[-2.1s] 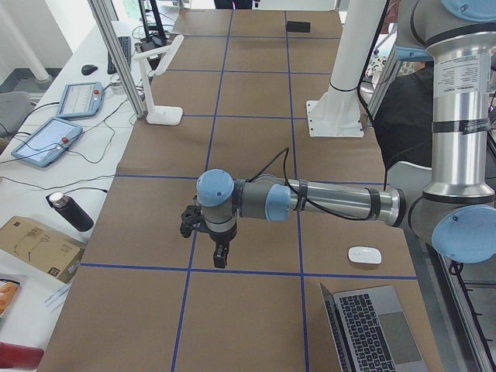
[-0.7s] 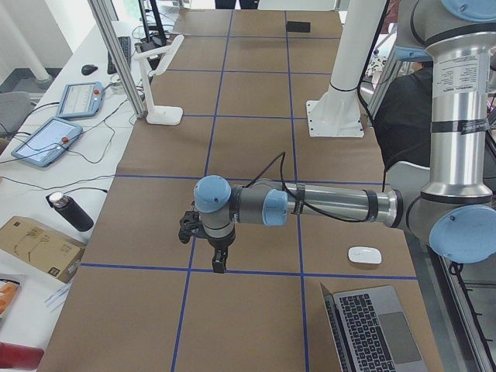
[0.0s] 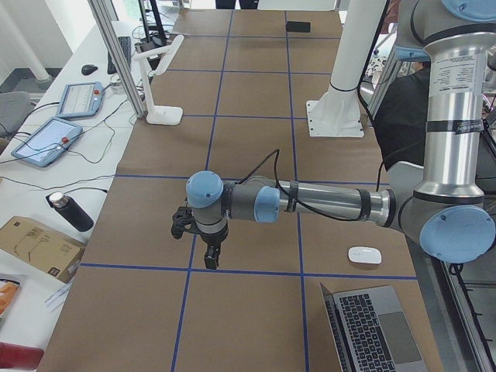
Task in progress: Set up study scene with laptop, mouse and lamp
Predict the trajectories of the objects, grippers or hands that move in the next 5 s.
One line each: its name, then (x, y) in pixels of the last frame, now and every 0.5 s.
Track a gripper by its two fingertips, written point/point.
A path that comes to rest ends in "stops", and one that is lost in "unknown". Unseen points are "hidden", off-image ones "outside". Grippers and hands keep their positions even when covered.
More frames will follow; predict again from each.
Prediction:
grey open laptop: (372, 333) (372, 333) (372, 333) (372, 333) (372, 333) (372, 333) (372, 333) (372, 333) (372, 333) (372, 333) (355, 326)
robot's left gripper: (214, 268)/(221, 241) (217, 294)/(223, 265) (238, 334)/(233, 300) (292, 345)/(271, 315) (327, 319)/(296, 304) (340, 325)/(306, 318) (351, 334)/(317, 331) (359, 339)/(325, 338) (354, 340)/(332, 339) (343, 340)/(341, 340) (336, 317)/(334, 317)

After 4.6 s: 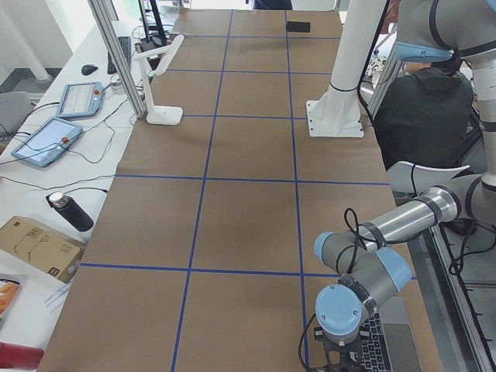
grey open laptop: (372, 333) (352, 325) (332, 318) (311, 299) (286, 244) (261, 188) (249, 155) (252, 145) (254, 136) (254, 131) (251, 132)
robot's left gripper: (343, 339)/(341, 339) (334, 314)/(332, 314) (314, 292)/(312, 291) (279, 245)/(277, 245) (239, 182)/(237, 182) (229, 137)/(227, 137) (236, 113)/(235, 113) (241, 100)/(240, 100) (239, 93)/(238, 94) (237, 100)/(236, 101) (234, 105)/(233, 106)

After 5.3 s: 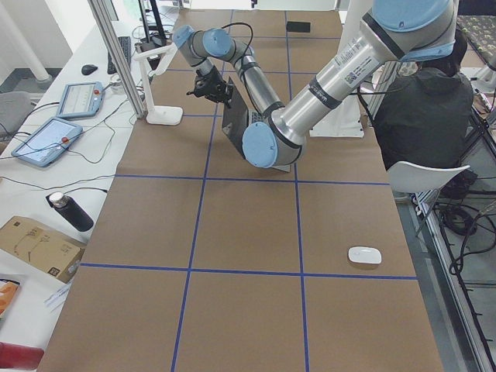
grey open laptop: (250, 133) (245, 135) (242, 136) (239, 137) (237, 138) stops
robot's left gripper: (231, 108)/(230, 108) (225, 111)/(224, 111) (220, 114)/(219, 114) (216, 117)/(215, 117) (214, 118)/(213, 118) (212, 118)/(211, 118) (212, 119)/(211, 119) (213, 118)/(208, 118) (217, 114)/(201, 115) (208, 116)/(188, 114) (202, 124)/(183, 119)

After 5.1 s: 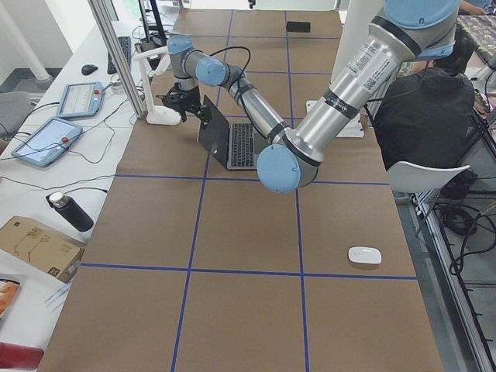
robot's left gripper: (204, 128)/(186, 121) (210, 141)/(197, 130) (207, 154)/(202, 139) (203, 165)/(204, 149) (205, 165)/(208, 149) (208, 164)/(211, 148) (208, 164)/(211, 147) stops
robot's right gripper: (252, 9)/(254, 5) (253, 11)/(255, 7) (256, 12)/(259, 7) (266, 16)/(265, 11) (276, 19)/(273, 16) (282, 20)/(277, 19) (286, 23)/(280, 22) (289, 24)/(283, 24) (293, 24)/(287, 24) stops

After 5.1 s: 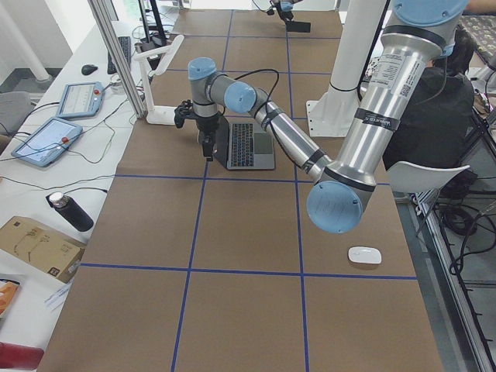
black mouse pad: (298, 26) (298, 26) (298, 26) (297, 25) (292, 24) (284, 24) (276, 32) (268, 40) (261, 49) (257, 64) (255, 76)
robot's left gripper: (210, 161)/(213, 144) (210, 161)/(213, 144) (210, 161)/(213, 144) (211, 162)/(214, 146) (214, 166)/(217, 149) (219, 174)/(221, 157) (222, 180)/(224, 163) (224, 185)/(225, 167) (229, 195)/(231, 177) (232, 212)/(234, 193) (232, 218)/(234, 199)
robot's right gripper: (294, 24)/(288, 24) (295, 24)/(290, 24) (293, 25)/(292, 25) (291, 24)/(291, 24) (289, 18)/(289, 18) (281, 16)/(281, 16) (267, 18)/(267, 18) (261, 30)/(261, 30) (260, 41)/(260, 41) (256, 57)/(256, 57) (251, 73)/(251, 73)

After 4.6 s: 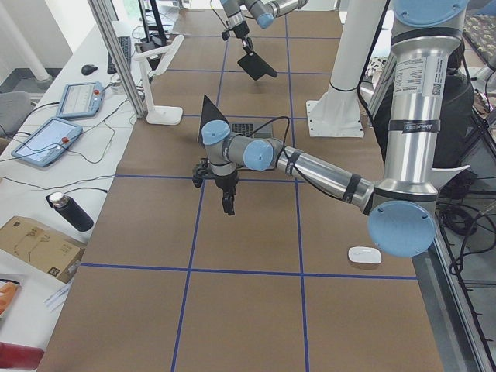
black mouse pad: (257, 66) (255, 78) (253, 90) (253, 98) (252, 101) stops
robot's left gripper: (231, 213)/(234, 195) (232, 219)/(234, 200) (232, 222)/(234, 203) (231, 227)/(233, 207) stops
robot's right gripper: (255, 60)/(255, 59) (250, 75)/(250, 75) (248, 86)/(248, 86) (245, 96)/(245, 96) (240, 102)/(240, 102) (240, 106)/(240, 105) (242, 109)/(242, 109) (240, 108)/(240, 108) (240, 107)/(240, 107) (238, 109)/(241, 103) (234, 107)/(237, 101)

